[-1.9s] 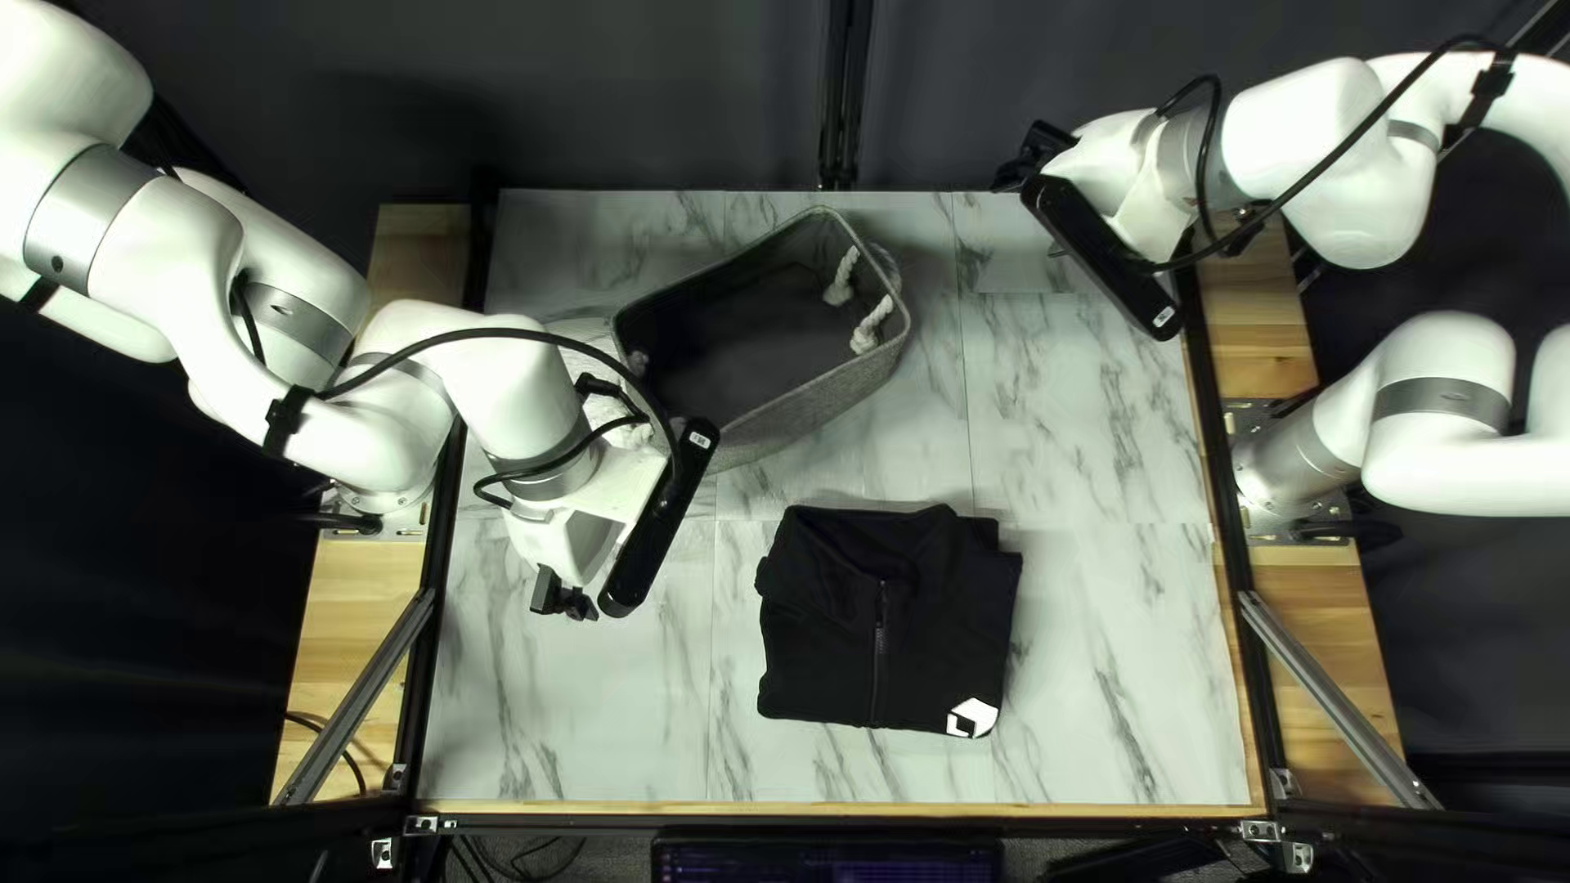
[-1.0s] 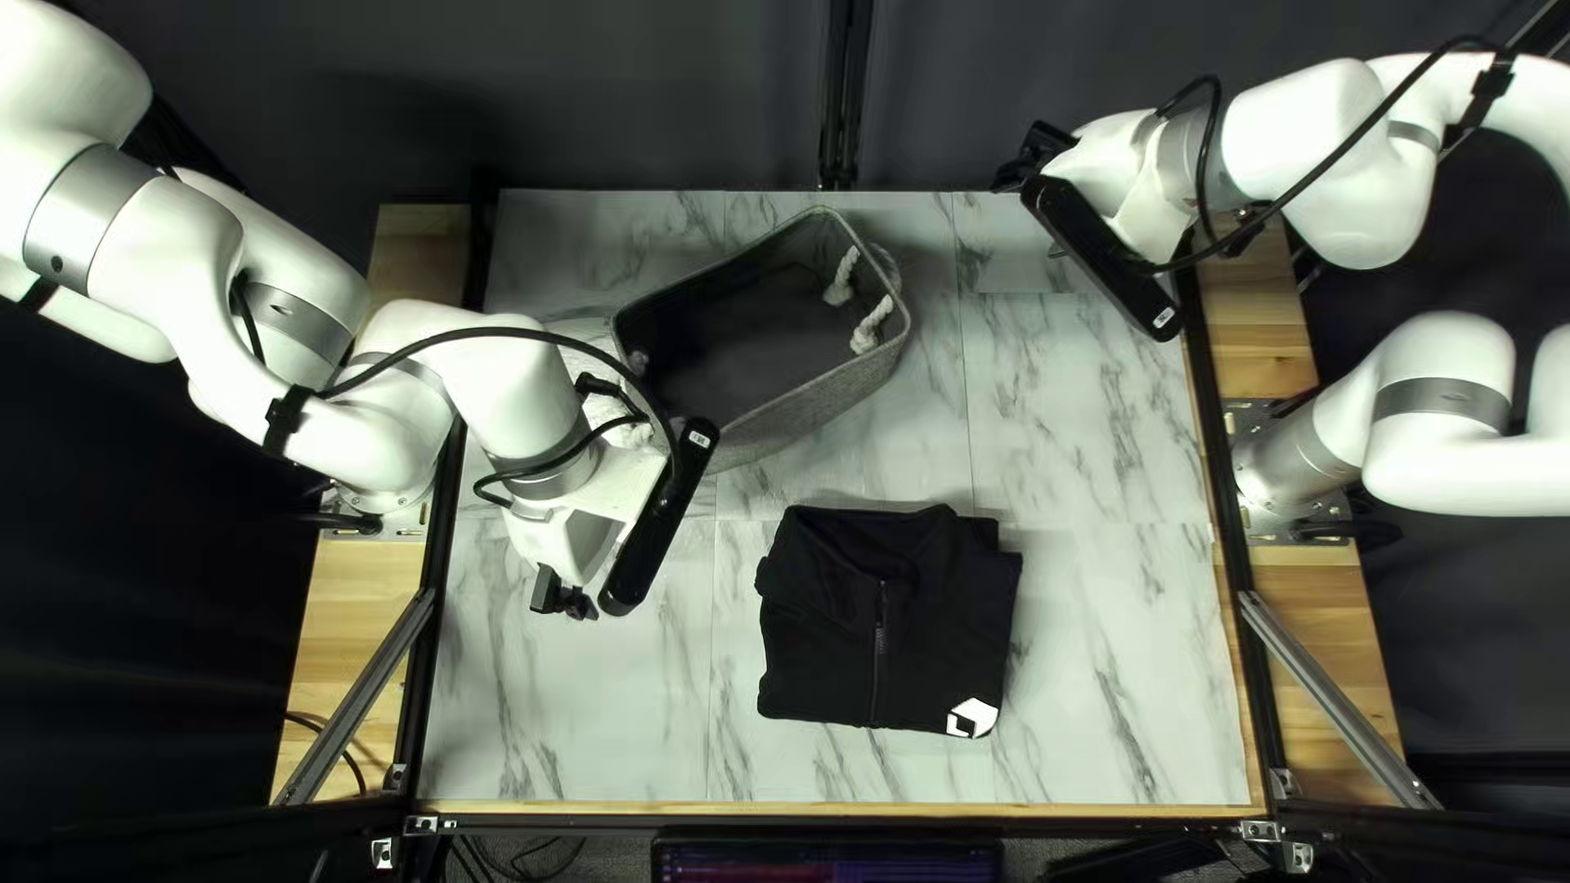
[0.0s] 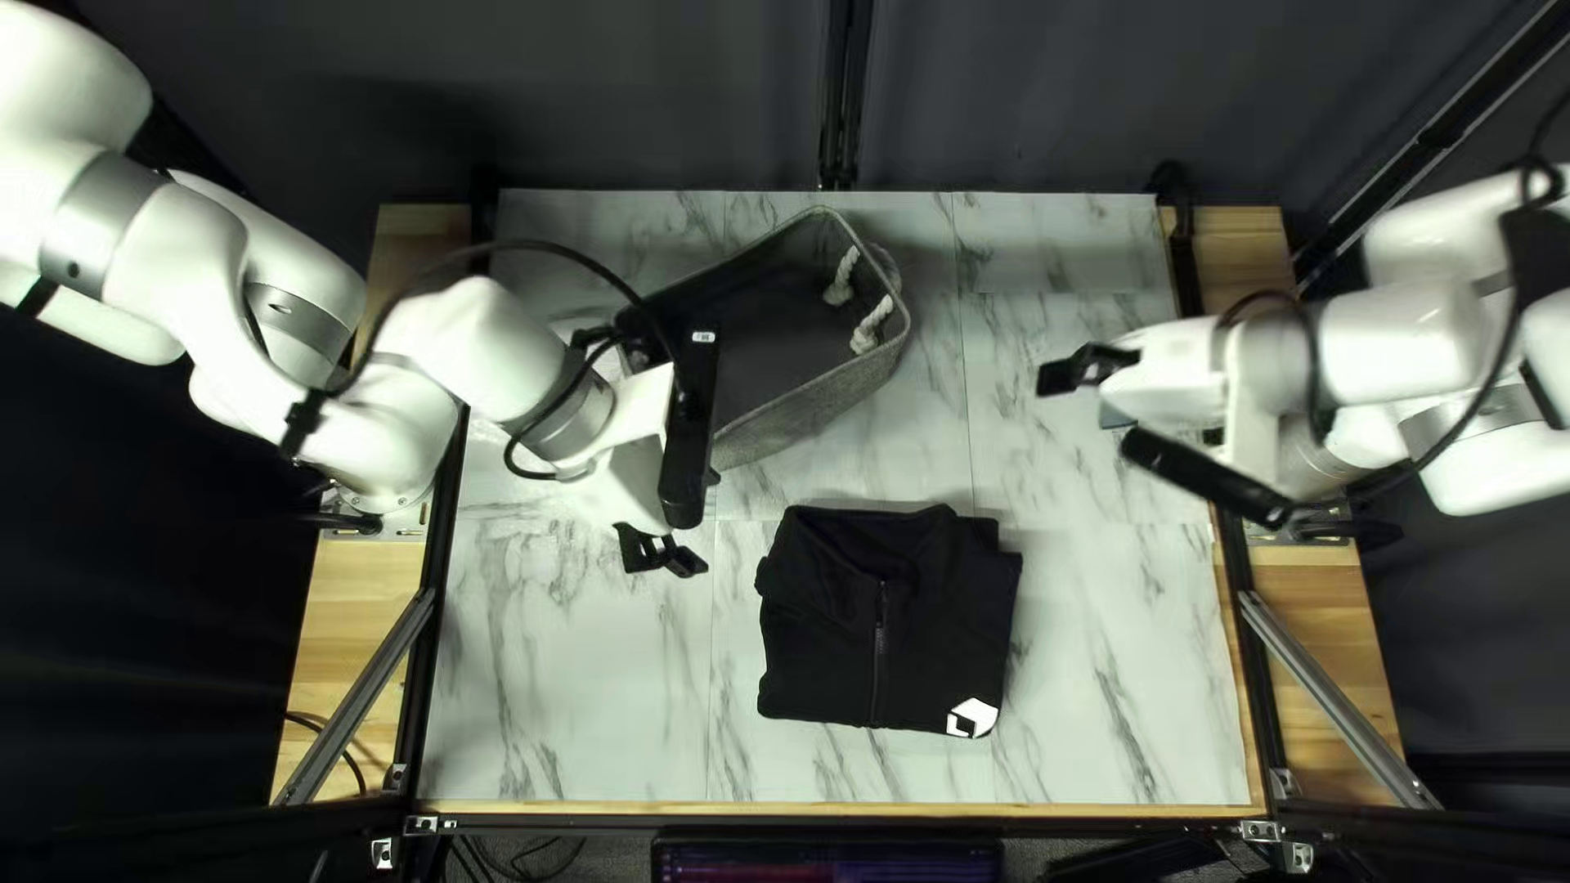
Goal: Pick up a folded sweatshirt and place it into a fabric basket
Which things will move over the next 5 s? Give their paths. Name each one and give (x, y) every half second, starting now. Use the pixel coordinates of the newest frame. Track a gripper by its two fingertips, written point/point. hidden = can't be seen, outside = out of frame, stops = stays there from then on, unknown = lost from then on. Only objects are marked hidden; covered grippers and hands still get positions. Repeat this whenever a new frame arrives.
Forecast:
left gripper: (704, 569)/(704, 454) (708, 556)/(701, 447) (707, 541)/(699, 433) (728, 558)/(713, 453) (756, 567)/(734, 469) (749, 569)/(729, 471) (741, 567)/(724, 466) (736, 569)/(719, 468) (730, 569)/(712, 468) stops
right gripper: (1038, 390)/(1104, 424) (976, 432)/(1036, 460) (943, 448)/(1000, 473) (944, 498)/(998, 518) (974, 542)/(1011, 562) (967, 549)/(1004, 566) (958, 527)/(987, 555) (947, 527)/(972, 547) (951, 537)/(970, 553) (954, 546)/(968, 560) (960, 550)/(970, 562)

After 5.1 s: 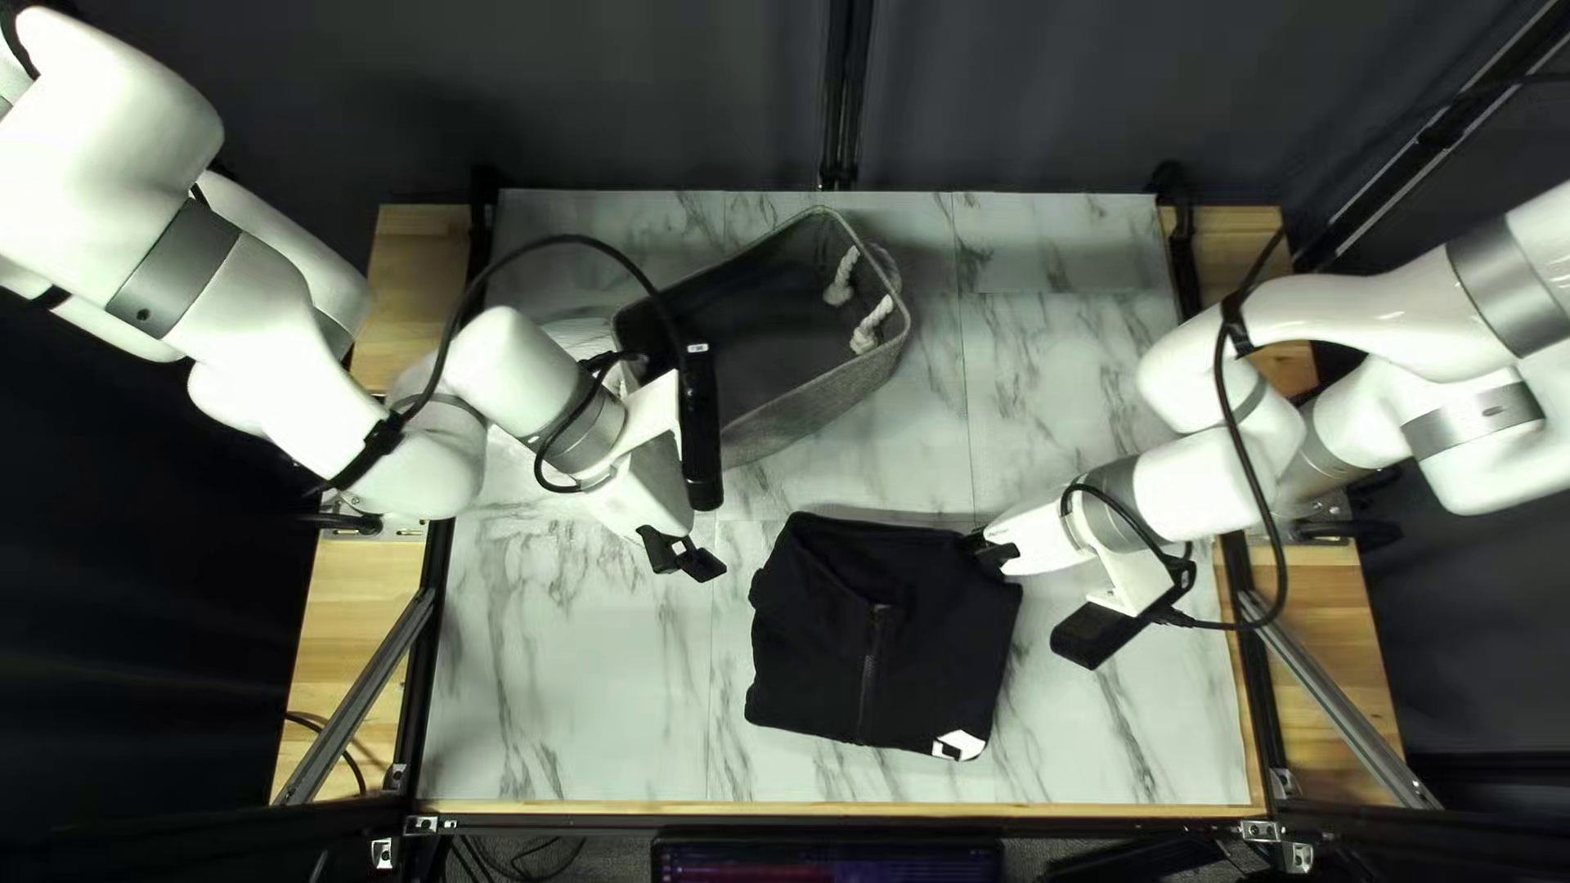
black folded sweatshirt: (881, 633) (881, 635) (881, 638) (883, 640) (886, 643) (883, 637) (878, 618) (866, 550) (846, 463) (818, 385) (786, 335)
left gripper: (724, 571)/(706, 469) (754, 576)/(757, 497) (785, 581)/(807, 525) (783, 594)/(816, 555) (790, 603)/(807, 584) (780, 596)/(796, 578) (768, 579)/(782, 561) (747, 522)/(762, 506) (715, 452)/(729, 437) (672, 377)/(687, 363) (643, 314)/(658, 300)
right gripper: (962, 549)/(972, 562) (963, 552)/(973, 564) (964, 554)/(974, 567) (964, 554)/(974, 567) (964, 554)/(974, 567) (965, 545)/(975, 557) (965, 525)/(975, 537) (951, 464)/(961, 477) (927, 369)/(937, 381) (895, 267)/(904, 279) (854, 205)/(864, 217)

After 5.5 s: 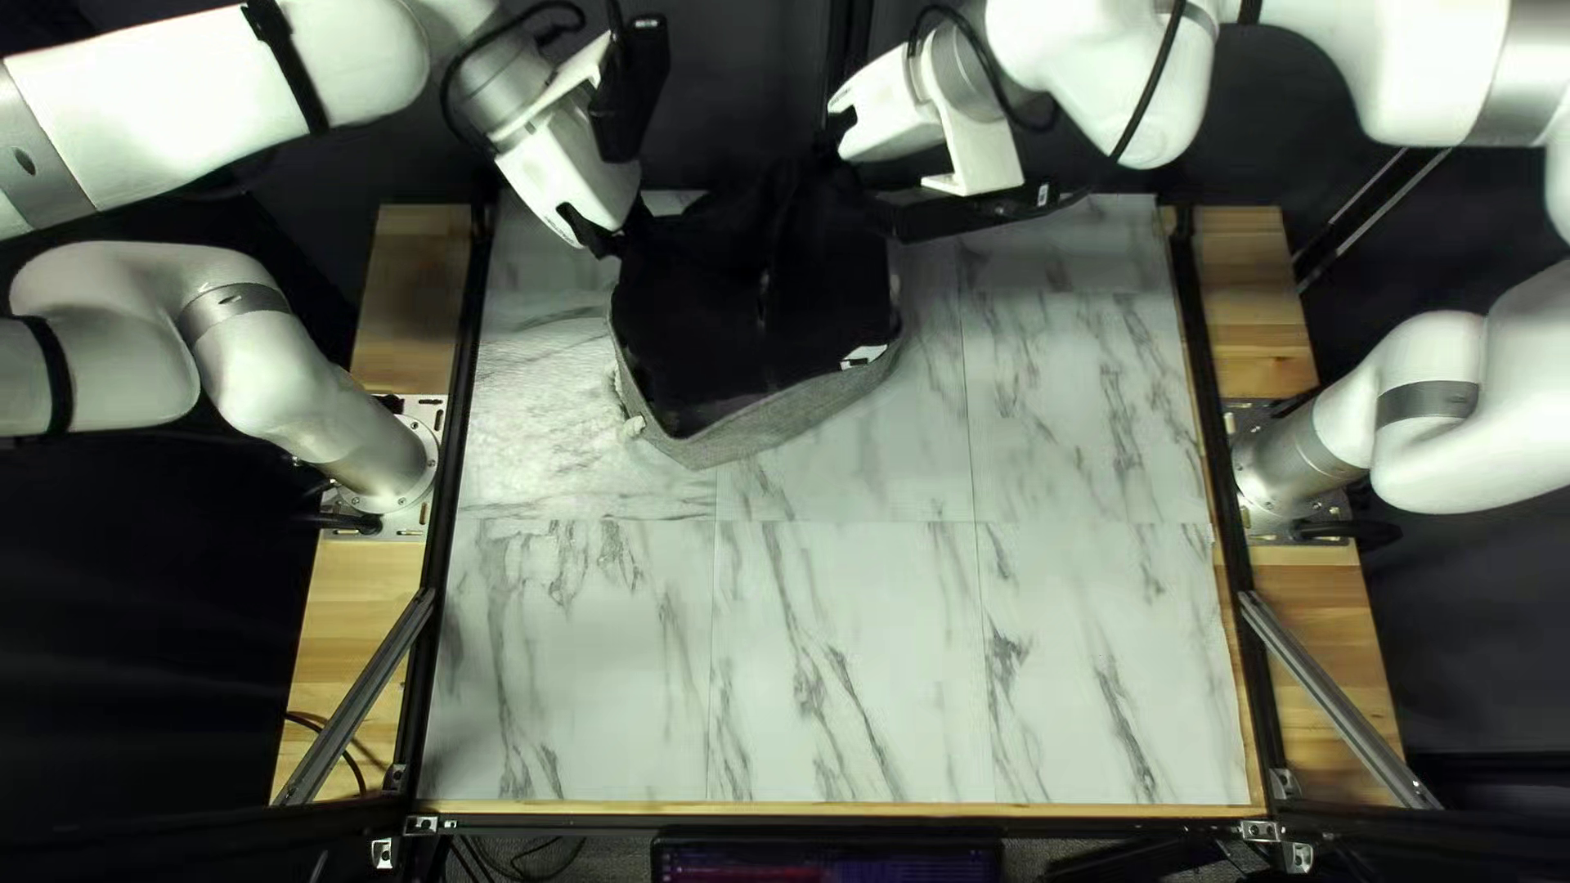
black folded sweatshirt: (756, 287) (752, 277) (751, 280) (751, 298) (752, 319) (755, 353) (752, 374) stops
gray fabric basket: (758, 343) (758, 343) (758, 343) (758, 343) (758, 346) (763, 371) (762, 389) stops
left gripper: (616, 253)/(631, 240) (618, 247)/(632, 235) (616, 253)/(631, 240) (619, 277)/(633, 265) (627, 313)/(642, 300) (634, 356)/(649, 344) (622, 378)/(650, 352) (607, 379)/(654, 333) (593, 445)/(637, 366) (576, 533)/(620, 424) (556, 614)/(610, 484)
right gripper: (815, 145)/(824, 157) (805, 133)/(815, 145) (802, 141)/(812, 153) (792, 165)/(802, 177) (789, 194)/(798, 206) (792, 232)/(802, 245) (787, 257)/(807, 273) (804, 243)/(851, 271) (865, 209)/(929, 248) (912, 186)/(979, 235) (935, 175)/(1000, 233)

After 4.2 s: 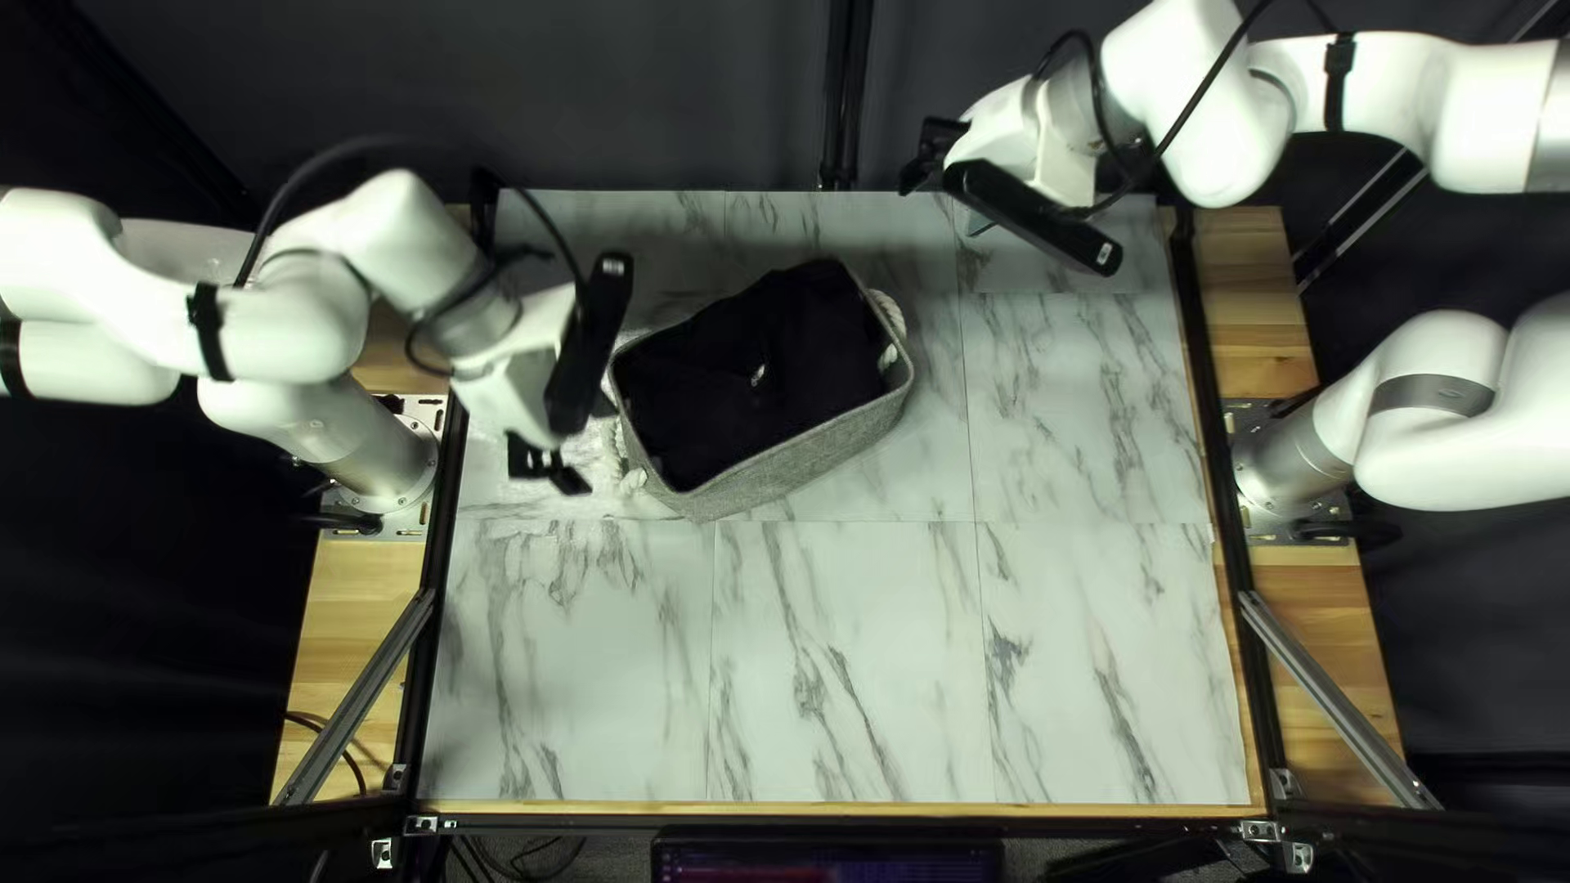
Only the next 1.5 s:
left gripper: (586, 491)/(625, 392) (566, 572)/(615, 453) (546, 654)/(605, 513) (530, 719)/(596, 562)
right gripper: (900, 191)/(969, 235) (923, 181)/(989, 234) (946, 170)/(1009, 232) (964, 162)/(1025, 231)

